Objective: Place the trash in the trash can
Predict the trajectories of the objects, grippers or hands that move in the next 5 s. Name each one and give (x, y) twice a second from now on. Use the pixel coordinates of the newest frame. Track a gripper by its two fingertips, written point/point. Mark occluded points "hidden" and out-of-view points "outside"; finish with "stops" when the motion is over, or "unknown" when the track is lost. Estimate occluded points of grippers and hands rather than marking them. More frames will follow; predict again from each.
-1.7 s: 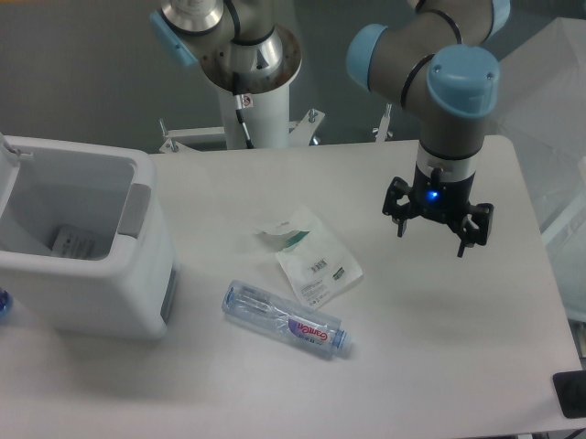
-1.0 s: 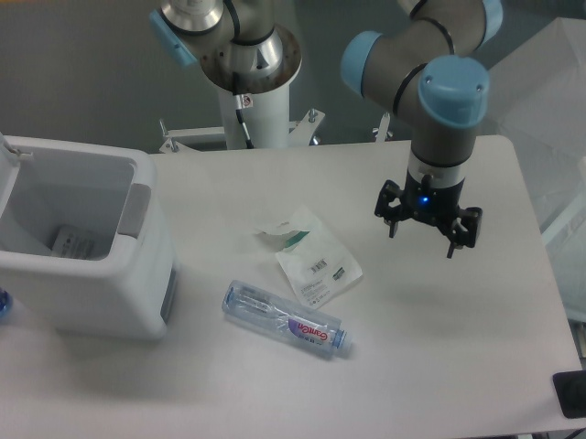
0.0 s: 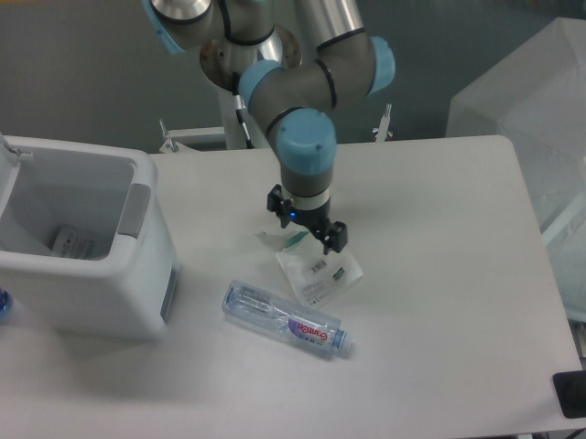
white plastic wrapper: (312, 256) (312, 256) (312, 256) (323, 255) (331, 265) (309, 255) (267, 224) (194, 185) (94, 139) (56, 134) (60, 188)
gripper: (327, 248)/(288, 224) (300, 250)/(267, 222) (280, 240)/(277, 238) (280, 239)/(280, 239) (284, 258)/(284, 258) (285, 247)/(285, 247) (251, 207)/(251, 207) (111, 127)/(111, 127) (3, 71)/(3, 71) outside (10, 122)/outside

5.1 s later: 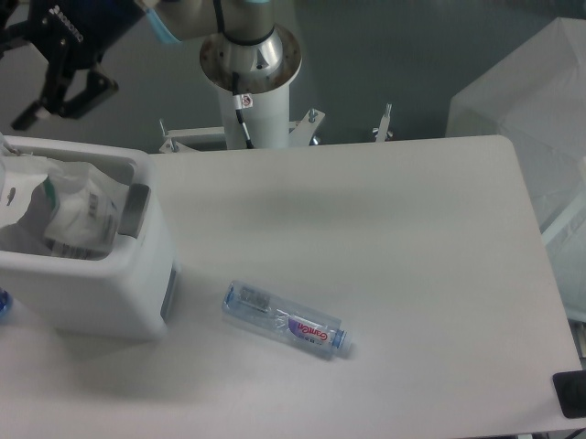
gripper: (14, 125)/outside (158, 199)/(93, 144) (306, 262)/(245, 231) (344, 277)/(291, 269) (354, 290)/(309, 305) (360, 309)/(321, 338) (369, 326)/(338, 364) (358, 325)/(329, 363) (355, 324)/(329, 364) (345, 320)/(321, 361) (332, 328)/(316, 354)

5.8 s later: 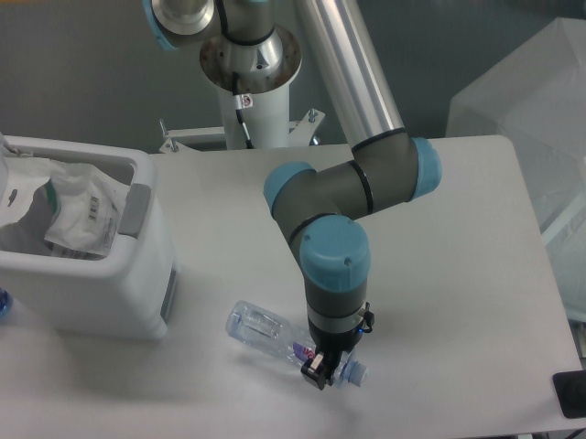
white plastic wrapper: (62, 206) (62, 206) (62, 206) (62, 206) (63, 207) (64, 207) (62, 211) (58, 217) (66, 228) stops
clear plastic water bottle: (291, 343) (276, 347) (250, 337) (172, 279) (110, 248) (48, 217) (31, 211) (50, 226) (89, 244) stops
gripper: (350, 353)/(334, 379) (330, 370)/(303, 389) (299, 374)/(258, 383) (213, 308)/(160, 303) (38, 251)/outside (22, 232)/outside (33, 247)/outside (45, 257)/outside (53, 242)/outside (155, 255)/(72, 233) (335, 263)/(263, 256)

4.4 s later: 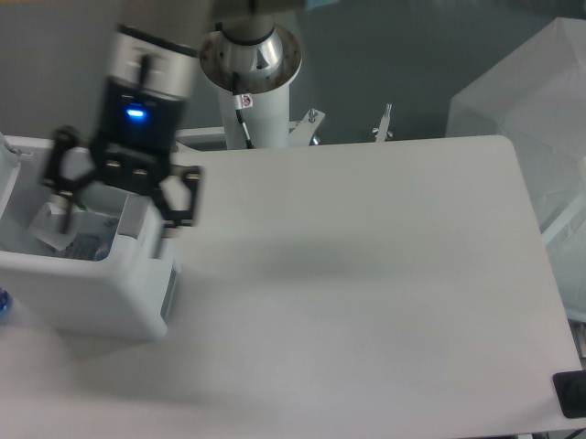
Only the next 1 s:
gripper: (133, 253)/(49, 228) (325, 262)/(251, 255) (372, 265)/(311, 255)

